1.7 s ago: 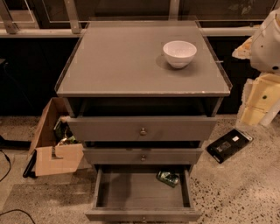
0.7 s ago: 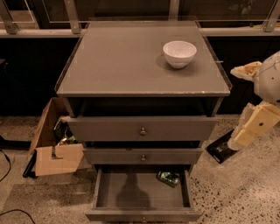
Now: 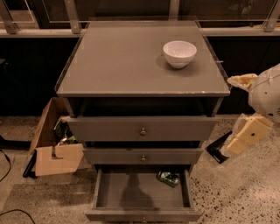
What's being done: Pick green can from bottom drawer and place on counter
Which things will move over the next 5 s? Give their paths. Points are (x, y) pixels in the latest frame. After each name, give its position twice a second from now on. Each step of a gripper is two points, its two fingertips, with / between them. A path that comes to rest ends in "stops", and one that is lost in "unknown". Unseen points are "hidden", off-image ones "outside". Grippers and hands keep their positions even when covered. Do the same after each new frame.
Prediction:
white robot gripper with yellow fingers: (228, 80)/(223, 153) (222, 92)/(216, 161) (217, 103)/(210, 170) (211, 115)/(204, 178) (208, 126)/(201, 185) (206, 136)/(200, 191) (205, 141)/(198, 195) (202, 147)/(193, 201) (196, 155)/(184, 206) (192, 164)/(178, 211) (189, 167)/(173, 213)

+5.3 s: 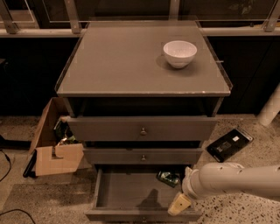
white robot gripper with yellow fingers: (187, 168)/(170, 213) (187, 170)/(171, 213) (191, 169)/(173, 209) (193, 167)/(174, 206) (190, 169)/(172, 207) (188, 168)/(169, 204) (185, 167)/(166, 201) (185, 168)/(166, 201) (185, 170)/(166, 202) (184, 172)/(166, 204) (184, 174)/(165, 205)

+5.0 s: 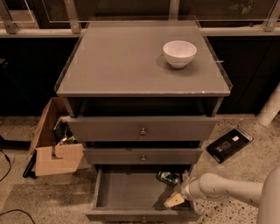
white robot gripper with yellow fingers: (184, 174)/(165, 205) (181, 172)/(162, 201) (178, 170)/(159, 197) (176, 168)/(157, 194) (177, 168)/(157, 193) (179, 169)/(159, 193) (179, 170)/(160, 193) (178, 171)/(159, 194) (176, 172)/(157, 195) (173, 173)/(158, 192) (170, 175)/(158, 190)

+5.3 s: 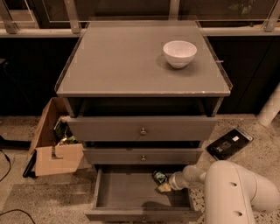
green can: (162, 179) (162, 179) (162, 179) (162, 179) (163, 180) (165, 182) (167, 184) (169, 184) (169, 180) (169, 174) (169, 165)
white robot gripper with yellow fingers: (168, 175)/(159, 189) (168, 175)/(159, 188) (168, 175)/(159, 188) (167, 175)/(160, 187) (168, 176)/(163, 189) (171, 177)/(165, 191) (173, 179)/(167, 194) (174, 179)/(168, 194) (174, 175)/(168, 190) (175, 169)/(169, 185) (176, 159)/(170, 176)

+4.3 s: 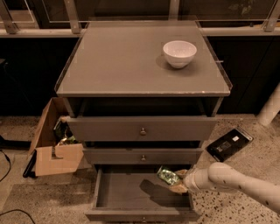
green can: (169, 177) (169, 168) (170, 166) (172, 169) (175, 170) (175, 161) (175, 156) (173, 149) (171, 134) (169, 119) (168, 114)
white robot gripper with yellow fingers: (175, 172)/(169, 188) (176, 163)/(170, 179) (177, 161)/(170, 178) (178, 163)/(172, 181) (181, 164)/(176, 184) (182, 154)/(176, 176) (180, 149)/(175, 170) (179, 142)/(174, 164) (177, 126)/(172, 149) (175, 110)/(170, 134) (175, 105)/(169, 129)

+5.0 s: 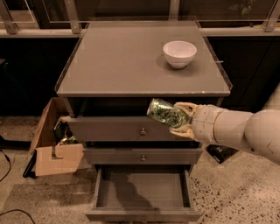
green can: (168, 114) (165, 98) (160, 80) (154, 64) (143, 59) (131, 61) (130, 67) (134, 73) stops
white robot gripper with yellow fingers: (175, 105)/(169, 129) (172, 88)/(167, 115) (167, 69)/(163, 97) (160, 53)/(157, 81) (150, 48)/(147, 76) (137, 50)/(136, 77) (135, 56)/(135, 81) (139, 62)/(139, 87) (141, 63)/(140, 87) (140, 64)/(140, 88) (144, 44)/(140, 90)

